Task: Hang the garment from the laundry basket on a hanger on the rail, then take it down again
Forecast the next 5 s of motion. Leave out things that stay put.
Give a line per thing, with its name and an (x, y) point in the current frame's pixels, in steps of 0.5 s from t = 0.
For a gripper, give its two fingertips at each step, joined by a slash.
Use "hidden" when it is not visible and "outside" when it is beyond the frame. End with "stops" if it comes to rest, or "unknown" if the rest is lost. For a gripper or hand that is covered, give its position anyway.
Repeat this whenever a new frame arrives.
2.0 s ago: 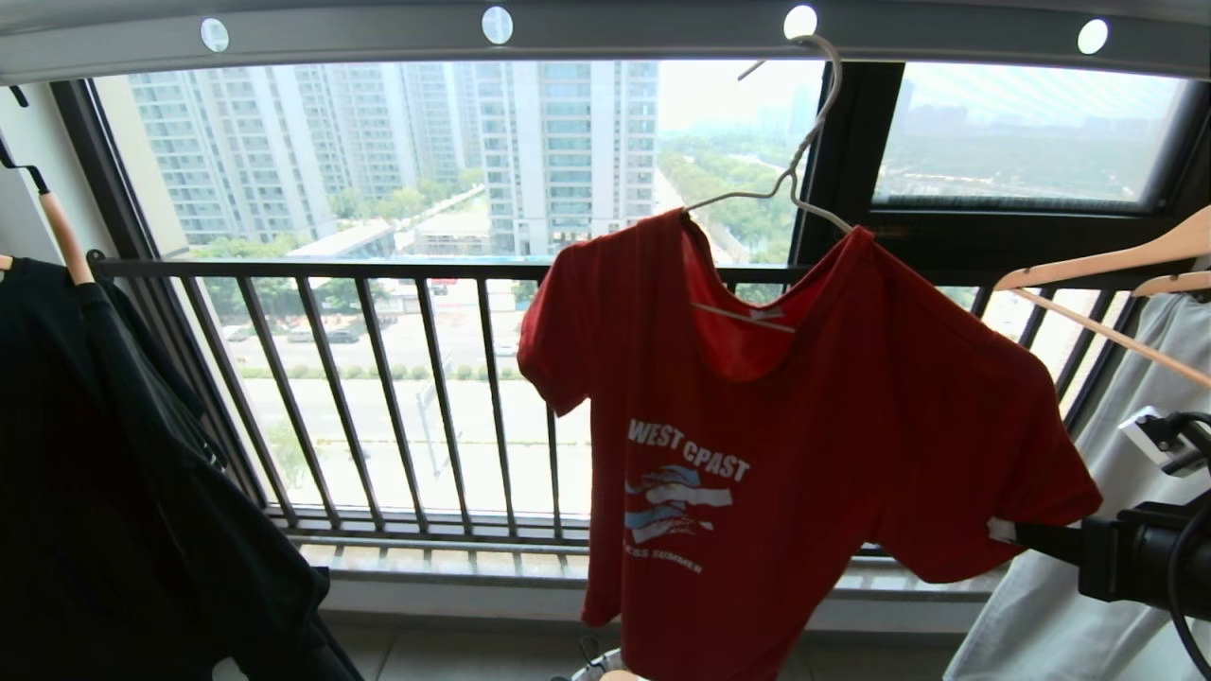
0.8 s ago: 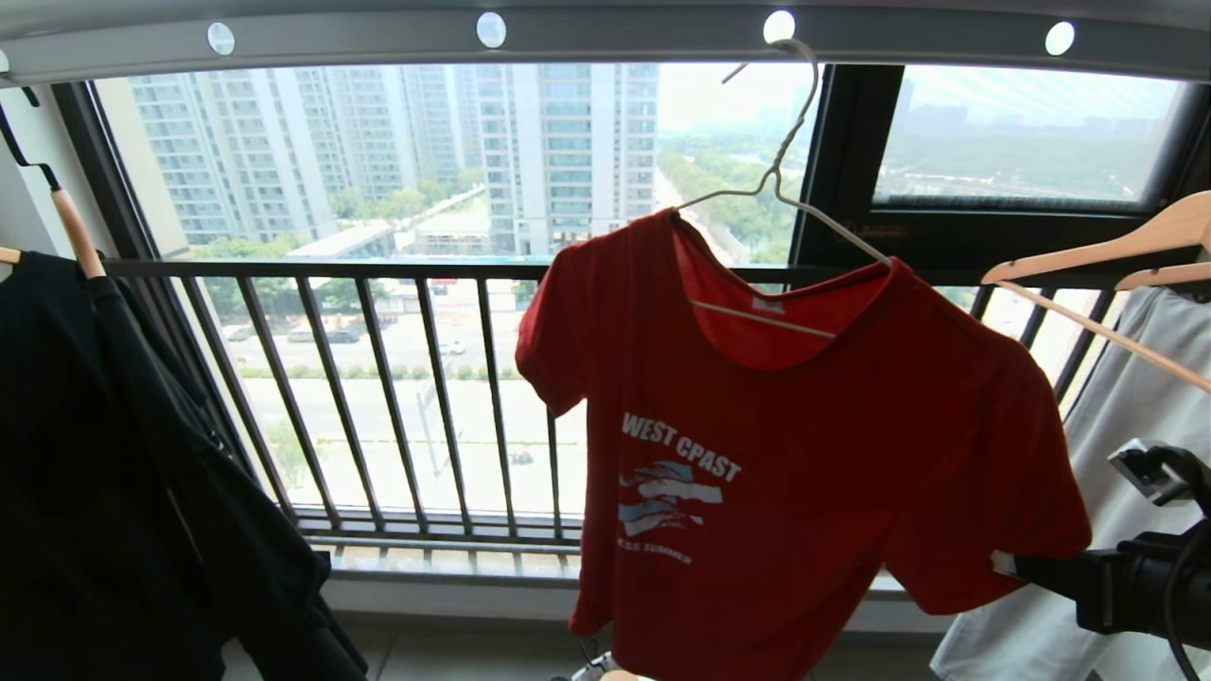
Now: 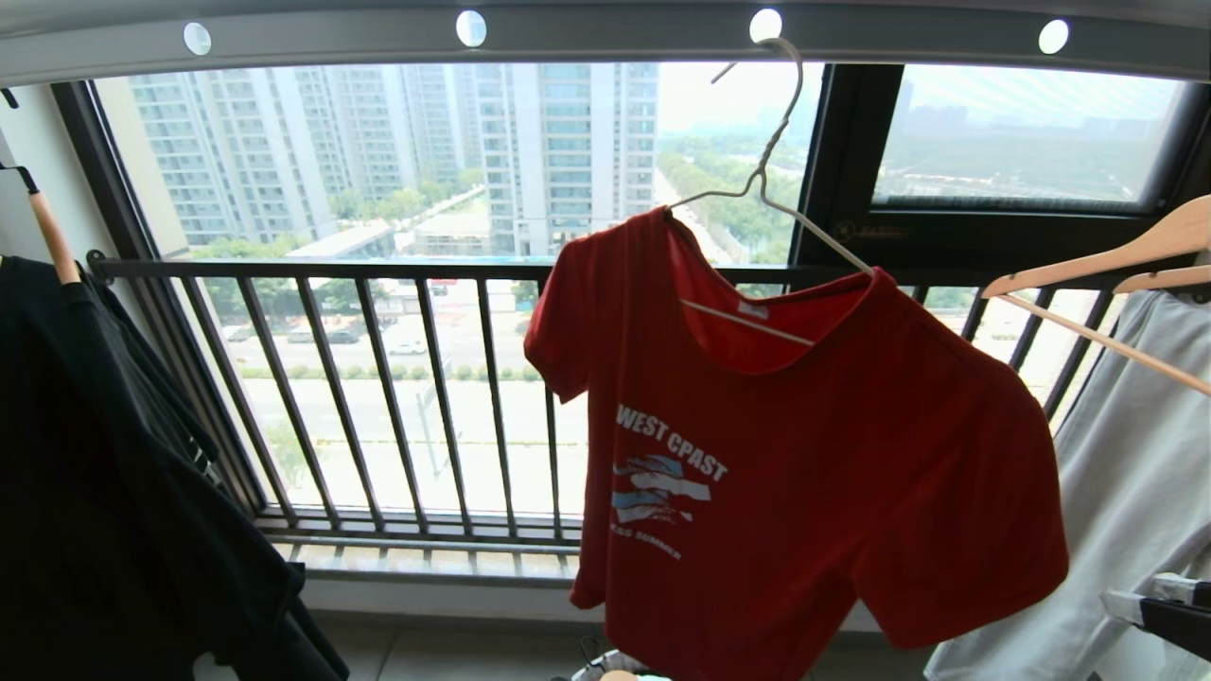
red printed T-shirt: (785, 467) (812, 473) (830, 482) (832, 489) (812, 494) (797, 497) (783, 499) (786, 500) (783, 500) (761, 496) (734, 496)
robot's right gripper: (1115, 600)/(1162, 588) outside outside outside outside outside outside stops

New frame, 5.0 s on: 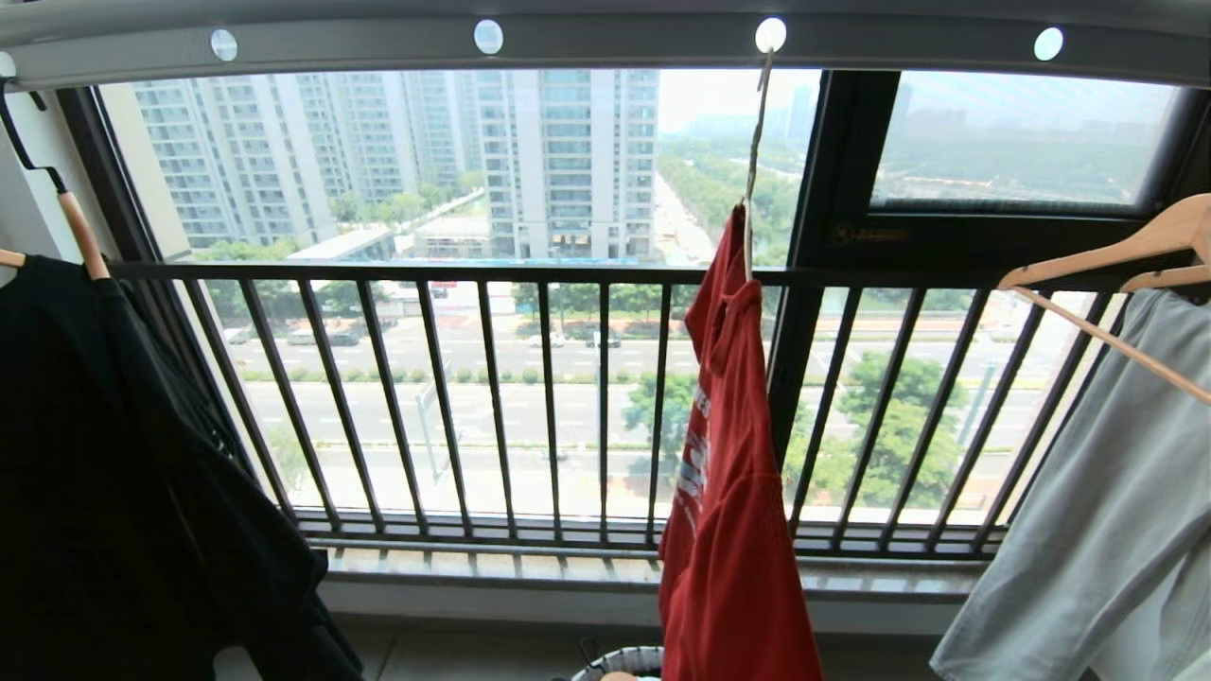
red printed T-shirt: (734, 496) (711, 496) (705, 488) (704, 481) (704, 476) (692, 473) (681, 469) (672, 465) stops
robot's right gripper: outside outside outside outside outside outside outside outside outside outside (1152, 331)/(1153, 331)

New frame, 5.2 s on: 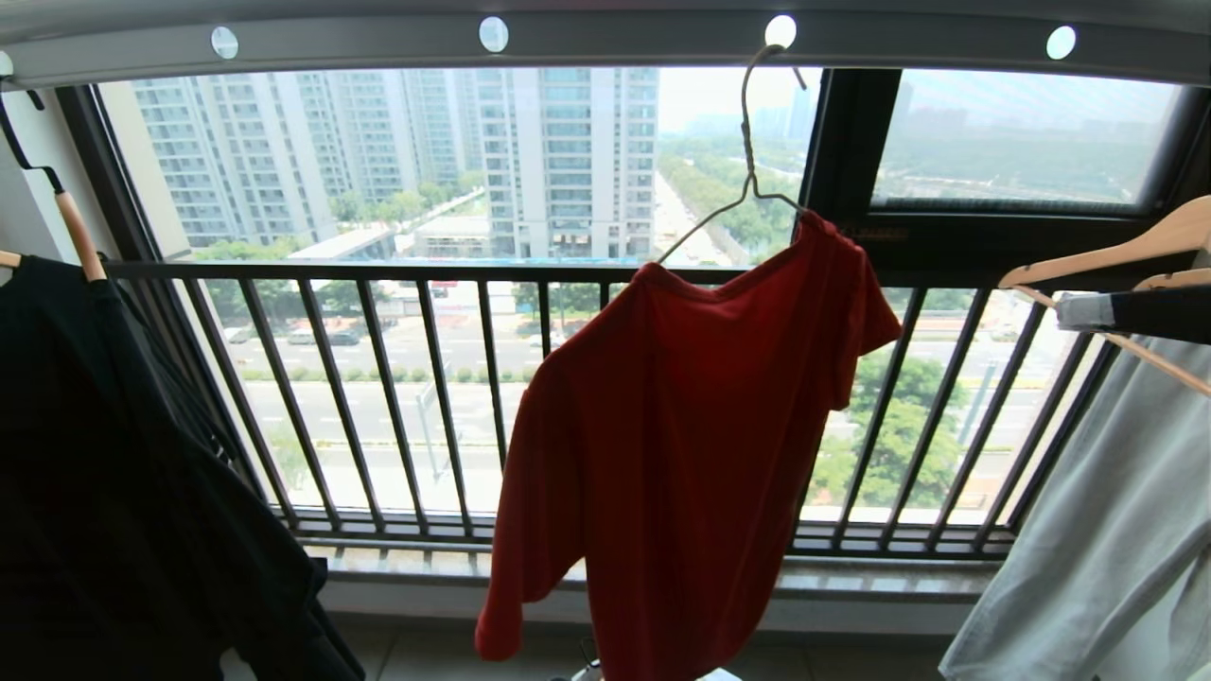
red printed T-shirt: (675, 458) (668, 456) (662, 454) (668, 456) (693, 458) (728, 466) (755, 481) (763, 482) (794, 477) (791, 468) (800, 463)
white wire hanger: (740, 240) (734, 238) (730, 238) (738, 238) (753, 238) (774, 238) (772, 238) (751, 238) (753, 234) (782, 224) (807, 216)
robot's right gripper: (1057, 312)/(1059, 312) (855, 232)/(857, 232) (710, 205)/(775, 211) (682, 219)/(784, 225) (696, 219)/(814, 226) (739, 221)/(867, 229) (741, 228)/(866, 226) (727, 224)/(845, 217) (739, 216)/(833, 210) (782, 209)/(787, 209) (795, 197)/(801, 197)

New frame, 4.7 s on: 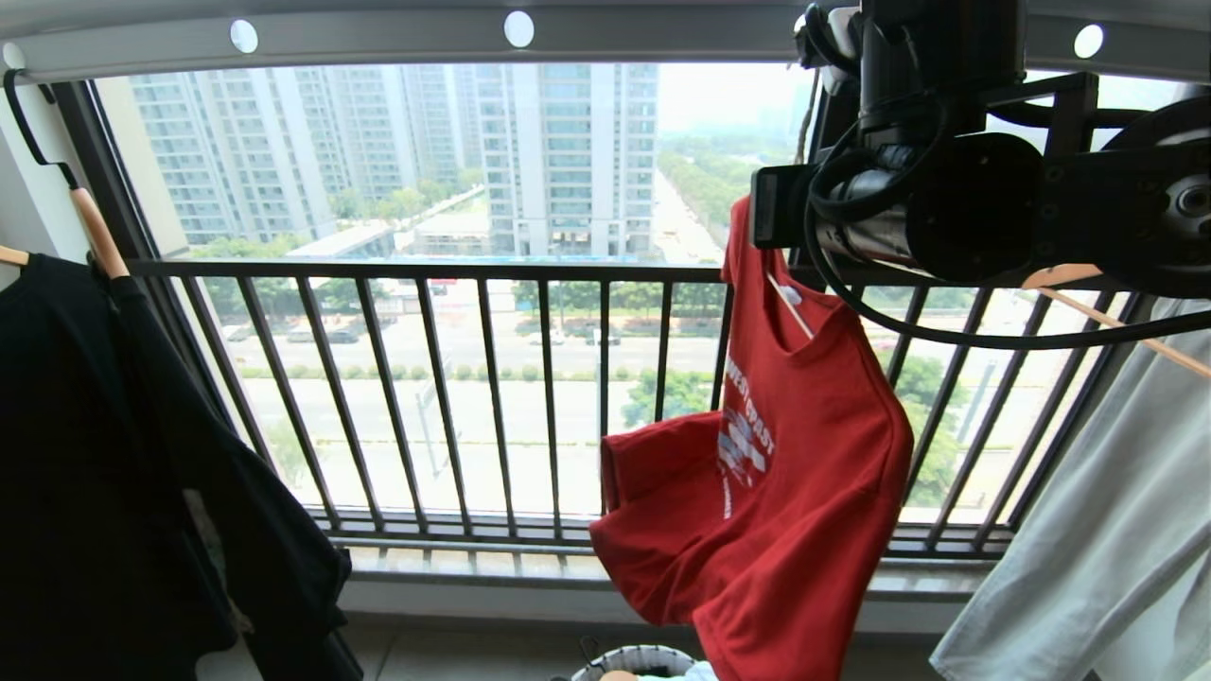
red printed T-shirt: (776, 463) (822, 463) (820, 459) (746, 449) (672, 438) (678, 436) (712, 438) (734, 439) (734, 441) (738, 446) (761, 462)
white wire hanger: (799, 219) (815, 214) (807, 214) (763, 224) (719, 234) (729, 234) (758, 230) (777, 229) (775, 234) (778, 238) (786, 237)
robot's right gripper: (787, 204)/(793, 203) (803, 192)/(810, 192) (816, 170)/(823, 170) (868, 112)/(871, 112) (836, 121)/(839, 121) (792, 142)/(811, 141) (727, 168)/(828, 161) (721, 190)/(840, 181) (723, 215)/(839, 203) (730, 223)/(849, 208) (760, 229)/(889, 213)

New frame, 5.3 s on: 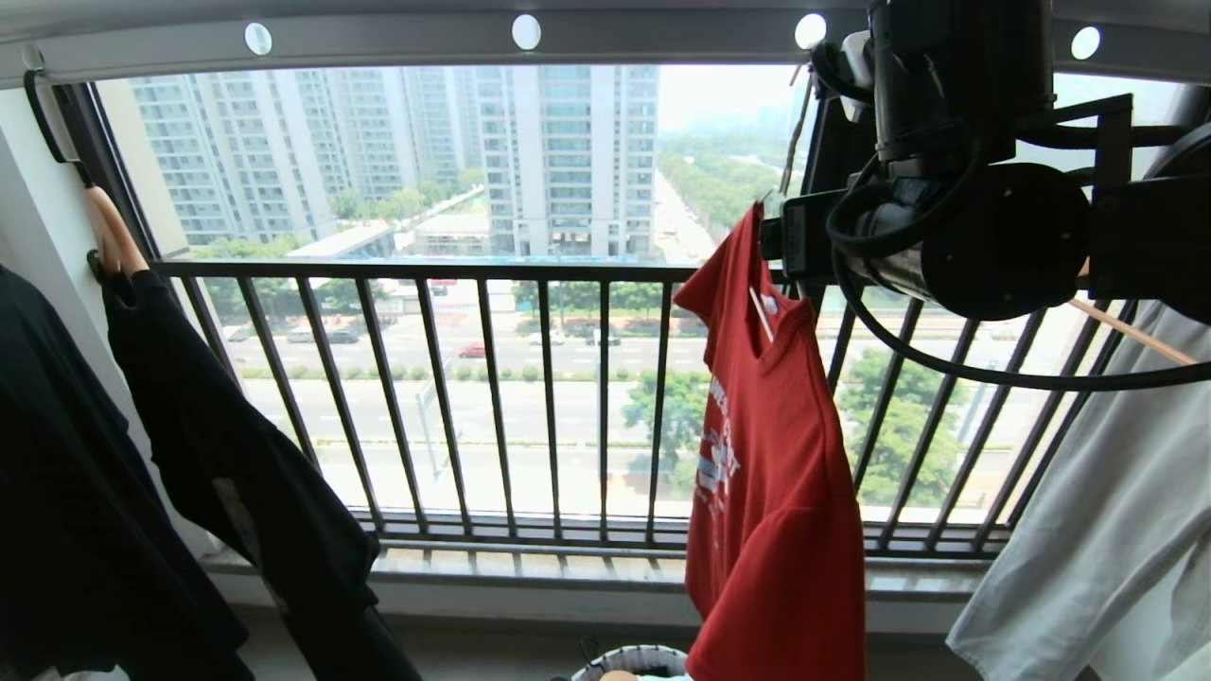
red printed T-shirt: (778, 473) (772, 464) (766, 456) (811, 465) (783, 451) (773, 447) (785, 450) (801, 448) (807, 478) (814, 553) (774, 593)
white wire hanger: (781, 235) (781, 228) (781, 221) (789, 218) (782, 219) (782, 221) (785, 221) (799, 211) (826, 247) (826, 346) (783, 392)
robot's right gripper: (770, 233)/(901, 215) (742, 252)/(809, 241) (778, 232)/(784, 231) (788, 224)/(795, 223) (784, 218)/(791, 217) (786, 219)/(793, 219) (791, 227)/(797, 226) (789, 210)/(796, 209) (830, 201)/(838, 200) (818, 342)/(825, 339) (774, 388)/(778, 385)

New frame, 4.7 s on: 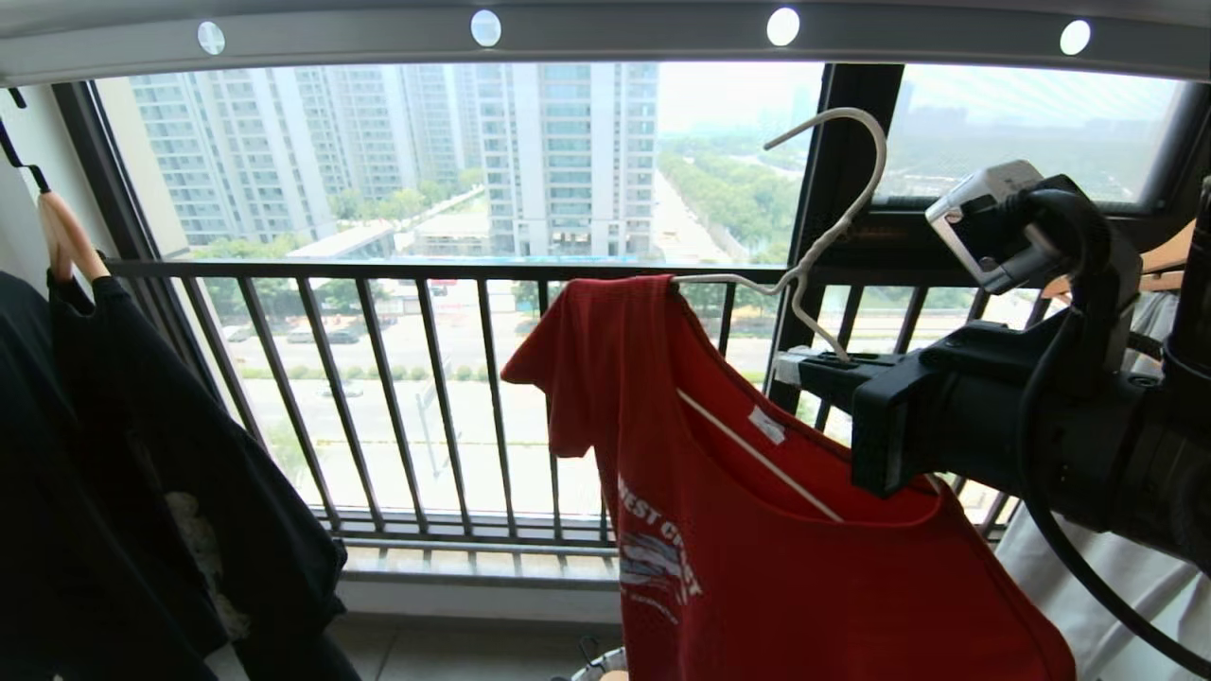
red printed T-shirt: (793, 571) (762, 613) (784, 667) (800, 653) (790, 653) (787, 653) (793, 649) (802, 627) (796, 611) (770, 595) (742, 602)
white wire hanger: (787, 373) (779, 412) (773, 472) (780, 467) (780, 459) (778, 458) (780, 458) (794, 444) (792, 429) (769, 423) (734, 433)
robot's left gripper: outside outside outside outside outside outside outside outside (345, 360)/(348, 361) (514, 496)/(517, 498) (518, 489)/(559, 514)
robot's right gripper: (787, 359)/(793, 357) (783, 395)/(787, 391) (780, 450)/(783, 445) (787, 447)/(790, 442) (791, 438)/(794, 434) (788, 437)/(792, 433) (790, 437)/(793, 433) (808, 421)/(811, 417) (805, 415)/(809, 411) (778, 403)/(782, 399) (751, 420)/(754, 416)

